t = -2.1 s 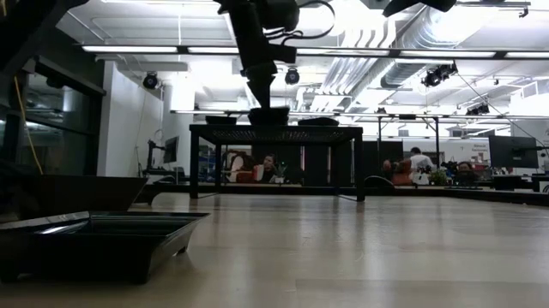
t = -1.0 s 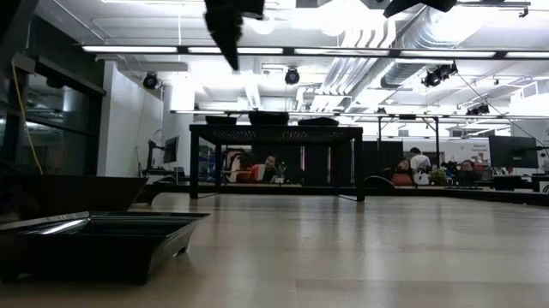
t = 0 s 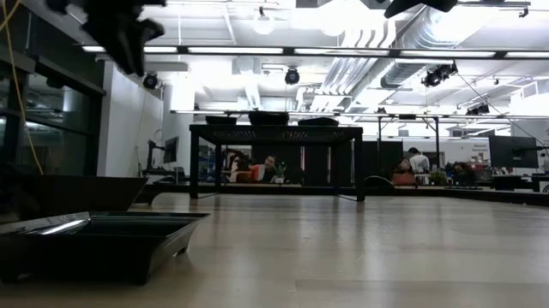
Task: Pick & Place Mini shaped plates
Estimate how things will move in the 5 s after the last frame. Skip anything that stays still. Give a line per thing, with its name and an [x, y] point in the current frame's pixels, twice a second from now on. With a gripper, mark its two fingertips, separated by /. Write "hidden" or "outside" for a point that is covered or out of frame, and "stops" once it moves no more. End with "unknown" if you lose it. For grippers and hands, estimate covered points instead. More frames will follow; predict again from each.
small black square dish: [134, 195] [134, 195] [134, 195] [134, 195] [134, 195] [134, 195] [134, 195] [134, 195] [134, 195] [135, 196] [148, 175]
robot's left gripper: [143, 76]/[133, 74] [107, 139]/[90, 138] [110, 161]/[92, 163] [114, 175]/[96, 177] [117, 183]/[99, 185] [117, 183]/[98, 186] [111, 188]/[92, 192] [110, 198]/[91, 202] [110, 199]/[91, 202] [103, 198]/[102, 198] [99, 185]/[98, 185]

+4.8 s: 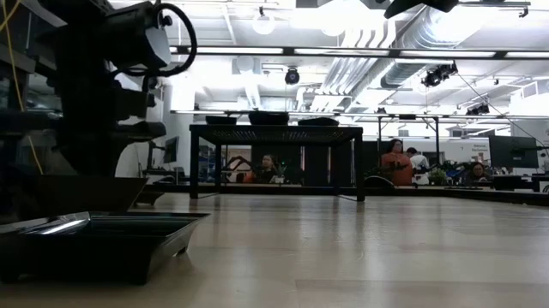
small black square dish: [136, 195] [168, 145] [200, 94] [210, 78] [215, 81] [224, 101] [224, 110] [224, 109] [223, 111] [221, 115] [221, 116]
robot's left gripper: [102, 196]/[101, 196] [125, 155]/[125, 155] [180, 94]/[180, 94] [201, 70]/[201, 70] [206, 81]/[206, 81] [216, 98]/[216, 98] [215, 109]/[215, 109] [216, 108]/[216, 108] [216, 109]/[216, 109] [215, 117]/[215, 117] [214, 117]/[214, 117]

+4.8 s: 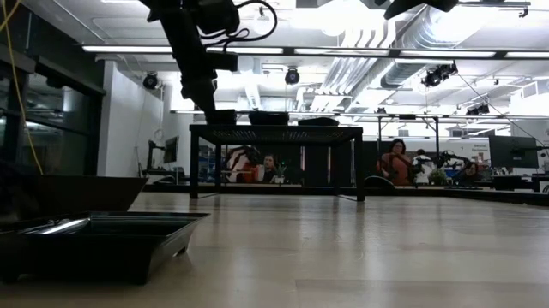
robot's left gripper: [214, 117]/[214, 117] [214, 117]/[214, 117] [213, 108]/[213, 108] [215, 107]/[215, 108] [215, 109]/[215, 109] [214, 108]/[214, 109] [214, 107]/[214, 110] [215, 106]/[215, 108] [186, 85]/[184, 85] [136, 87]/[132, 86] [65, 109]/[59, 107]
robot's right gripper: [376, 6]/[383, 18] [377, 7]/[384, 19] [377, 7]/[384, 19] [377, 8]/[384, 19] [377, 8]/[384, 19] [377, 7]/[384, 19] [378, 7]/[385, 19] [379, 6]/[386, 19] [382, 9]/[388, 21] [394, 16]/[399, 27] [418, 26]/[420, 35]

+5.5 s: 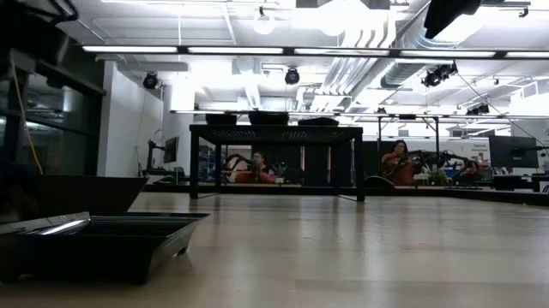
robot's right gripper: [427, 30]/[428, 38] [427, 30]/[429, 39] [432, 27]/[433, 37] [435, 23]/[437, 34] stops

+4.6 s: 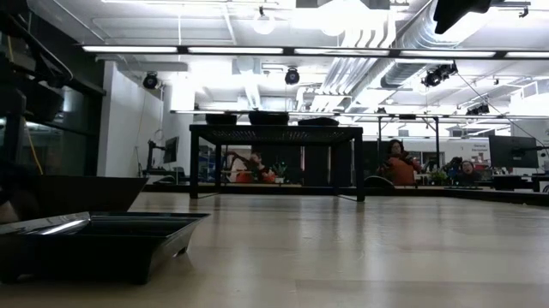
black oval dish: hidden hidden hidden hidden [179, 80] [196, 69] [212, 58] [219, 54] stops
robot's left gripper: outside outside [8, 129]/[8, 129] [83, 79]/[83, 79] [170, 67]/[170, 67] [213, 59]/[213, 59] [219, 56]/[219, 56] stops
robot's right gripper: [438, 22]/[439, 33] [438, 22]/[439, 33] [429, 16]/[431, 28] outside/[397, 2] outside/[356, 5] outside outside [233, 25]/[224, 16] [233, 54]/[221, 43] [224, 50]/[218, 43] [225, 51]/[223, 49]

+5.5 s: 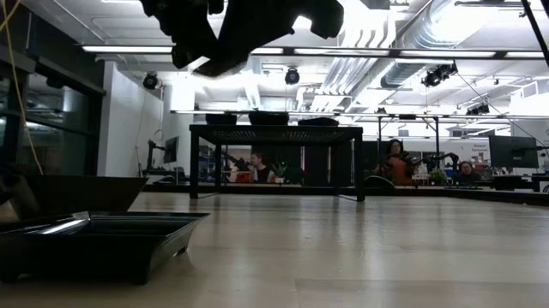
black oval dish: [221, 59] [222, 59] [224, 60] [241, 57] [276, 49] [311, 42] [345, 58] [357, 78] [342, 86] [329, 96] [322, 103]
robot's left gripper: [222, 57]/[222, 57] [222, 57]/[222, 57] [222, 57]/[222, 57] [227, 54]/[227, 48] [213, 49]/[211, 39] [182, 69]/[178, 62] [185, 76]/[180, 68] [211, 63]/[210, 54] [235, 69]/[238, 59] [245, 59]/[249, 47] [247, 54]/[250, 41]
robot's right gripper: [227, 61]/[221, 55] [227, 61]/[221, 56] [224, 58]/[223, 58] [226, 59]/[226, 59] [251, 67]/[251, 67] [299, 36]/[299, 36] [335, 38]/[334, 38] [358, 69]/[358, 69] [349, 83]/[349, 83] [332, 95]/[332, 95] [322, 104]/[322, 104]

